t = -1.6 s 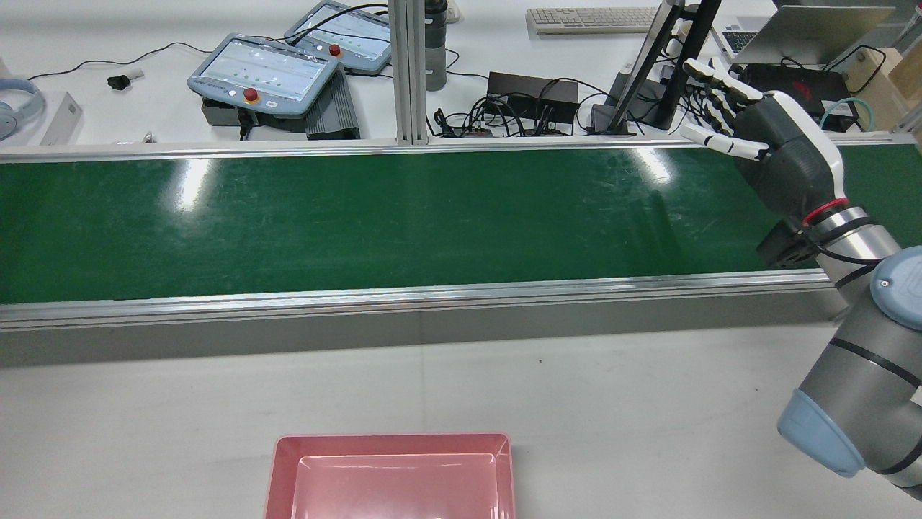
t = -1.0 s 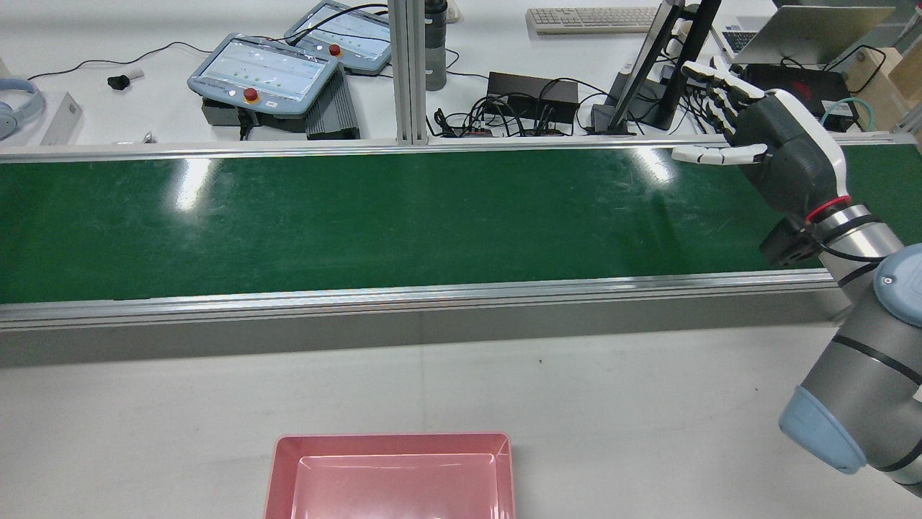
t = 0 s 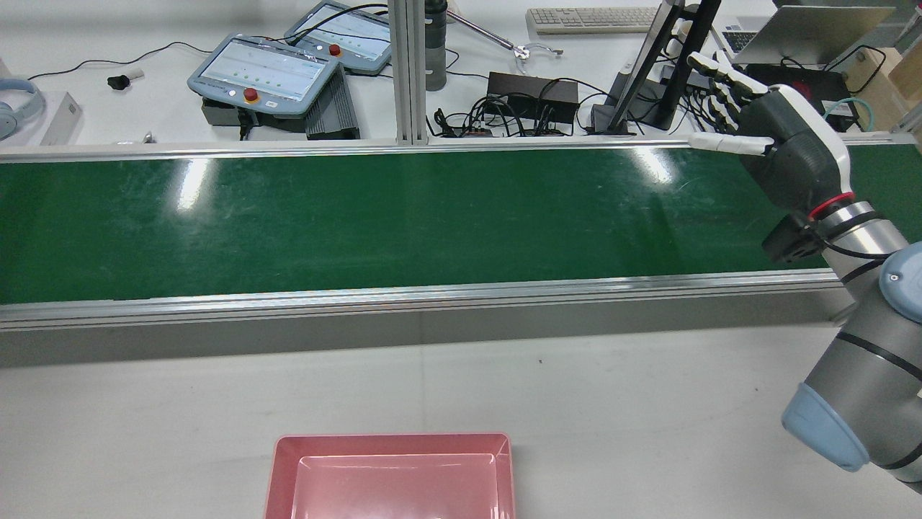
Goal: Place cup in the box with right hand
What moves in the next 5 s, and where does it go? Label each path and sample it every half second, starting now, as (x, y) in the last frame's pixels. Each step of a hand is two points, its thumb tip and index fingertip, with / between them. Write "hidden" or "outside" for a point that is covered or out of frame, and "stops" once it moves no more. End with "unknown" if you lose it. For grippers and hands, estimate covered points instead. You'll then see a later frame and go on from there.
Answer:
metal reacher tool: (483, 32) (496, 38) (509, 44) stops
five-fingered robot hand: (690, 140)/(691, 56) (689, 137)/(688, 58) (687, 134)/(685, 59) (690, 131)/(688, 55) (691, 128)/(690, 52) (690, 126)/(689, 49) (693, 118)/(691, 40) (705, 105)/(700, 26) (722, 92)/(716, 14) (736, 78)/(732, 2) (748, 69)/(748, 0)
human hand on the right: outside outside outside (578, 0)/(585, 6) (578, 0)/(585, 5) (579, 0)/(586, 4) (592, 3)/(607, 12) (607, 6)/(632, 22) stops

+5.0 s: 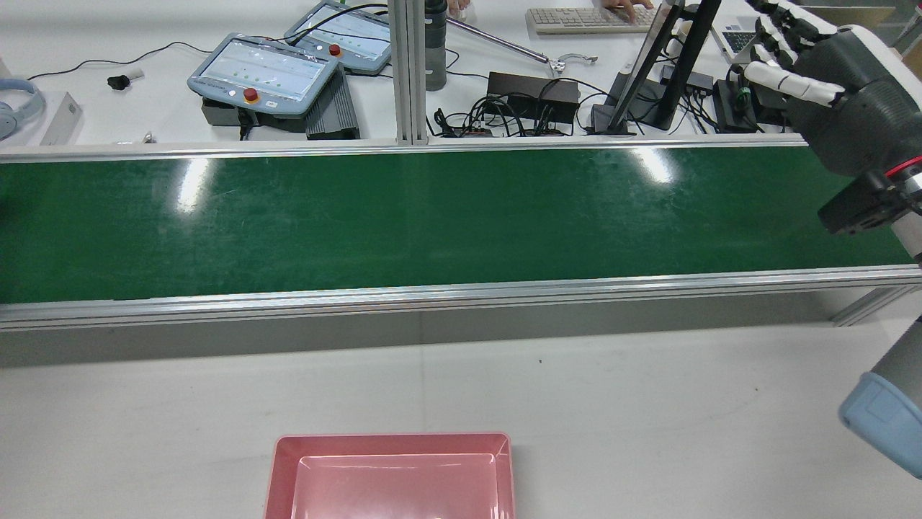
blue plastic cup: hidden hidden hidden (4, 199) (18, 198) (33, 197) (47, 196) (64, 196) (82, 195) (100, 195) (118, 194)
five-fingered robot hand: (748, 69)/(748, 0) (760, 71)/(758, 0) (772, 72)/(768, 0) (782, 74)/(777, 0) (782, 73)/(777, 0) (784, 71)/(781, 0) (791, 71)/(795, 1) stops
human hand on the right: (605, 6)/(631, 20) (604, 5)/(630, 20) (603, 5)/(630, 20) (602, 4)/(630, 20) (602, 4)/(630, 20) (602, 4)/(629, 20) (602, 4)/(628, 20) (565, 4)/(582, 19) stops

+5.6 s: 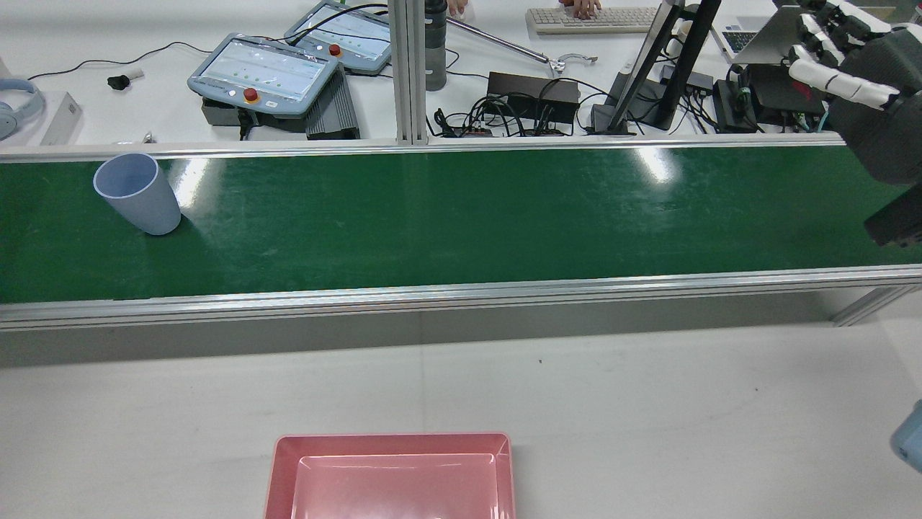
blue plastic cup: (137, 193) (155, 193) (173, 192) (191, 192) (208, 191) (225, 191) (243, 190) (261, 190) (278, 189) (294, 189) (309, 188)
five-fingered robot hand: (792, 69)/(800, 0) (792, 70)/(800, 0) (792, 70)/(801, 1) (792, 71)/(801, 1) (793, 72)/(802, 2) (793, 73)/(802, 3) (794, 74)/(802, 3) (787, 63)/(789, 7) (780, 55)/(777, 10) (779, 55)/(777, 10) (746, 76)/(739, 33)

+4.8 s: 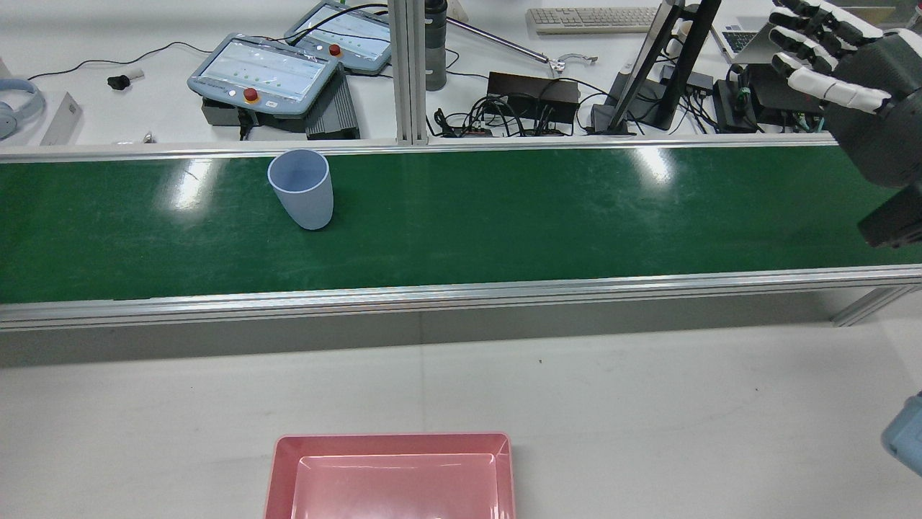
blue plastic cup: (301, 189) (318, 188) (334, 187) (351, 187) (367, 187) (383, 186) (400, 186) (417, 185) (434, 184) (450, 184) (466, 183)
five-fingered robot hand: (775, 59)/(771, 16) (714, 95)/(704, 51) (656, 115)/(642, 71) (644, 125)/(622, 97) (614, 137)/(602, 93) (576, 150)/(580, 78) (564, 151)/(570, 76) (555, 151)/(562, 75) (546, 153)/(553, 77) (527, 171)/(533, 94) (519, 188)/(523, 104)

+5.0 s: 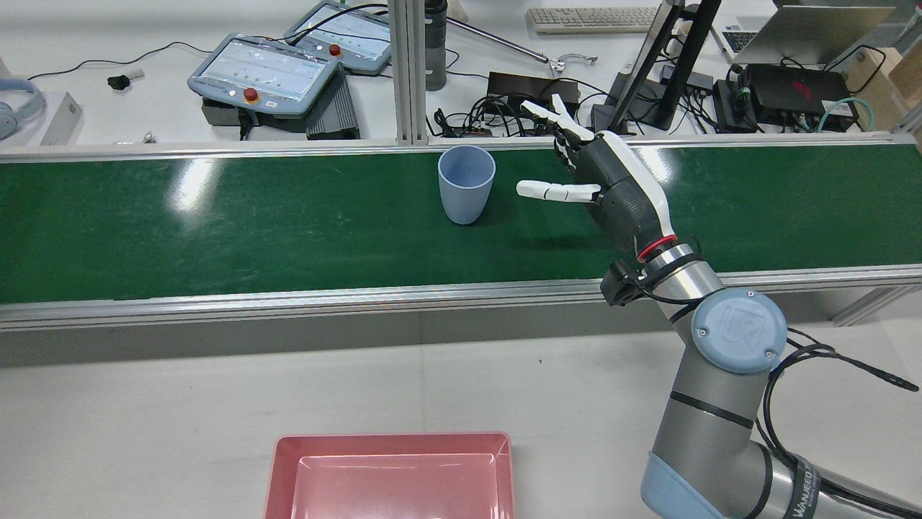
blue plastic cup: (465, 183) (482, 183) (497, 183) (509, 183) (518, 182) (527, 181) (526, 183) (491, 169) (407, 293) (402, 395) (404, 449)
five-fingered robot hand: (519, 187)/(523, 104) (516, 196)/(521, 107) (505, 196)/(513, 110) (500, 194)/(507, 114) (500, 189)/(504, 119) (500, 184)/(502, 125) (495, 183)/(493, 132) (452, 181)/(447, 106) (365, 328)/(341, 238) (364, 435)/(330, 342) (370, 492)/(333, 393)

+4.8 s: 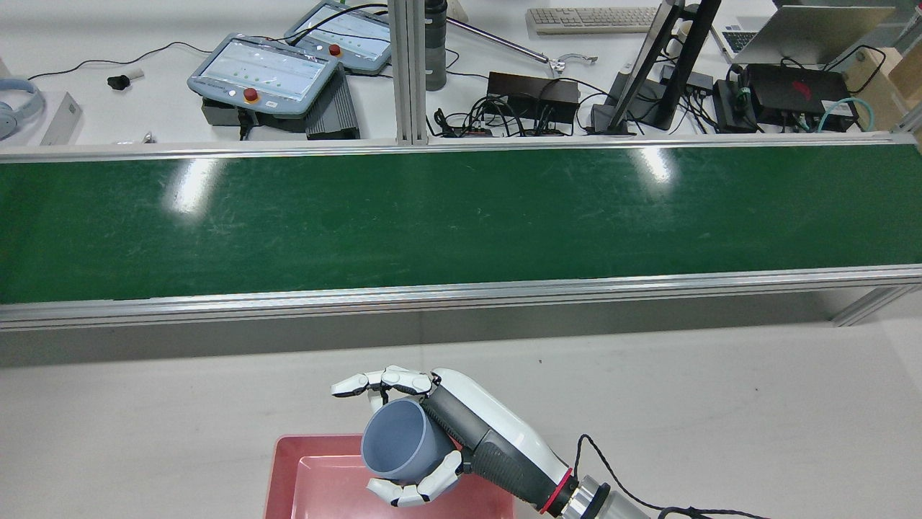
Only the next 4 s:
blue plastic cup: (406, 444) (402, 455) (398, 466) (417, 488) (403, 485) (406, 485) (411, 486) (413, 485) (406, 489)
five-fingered robot hand: (370, 484)/(333, 391) (370, 499)/(333, 396) (369, 514)/(333, 402) (394, 518)/(331, 404) (364, 484)/(333, 378) (499, 304)/(462, 254) (658, 125)/(614, 125) (765, 78)/(736, 63) (774, 82)/(758, 58)

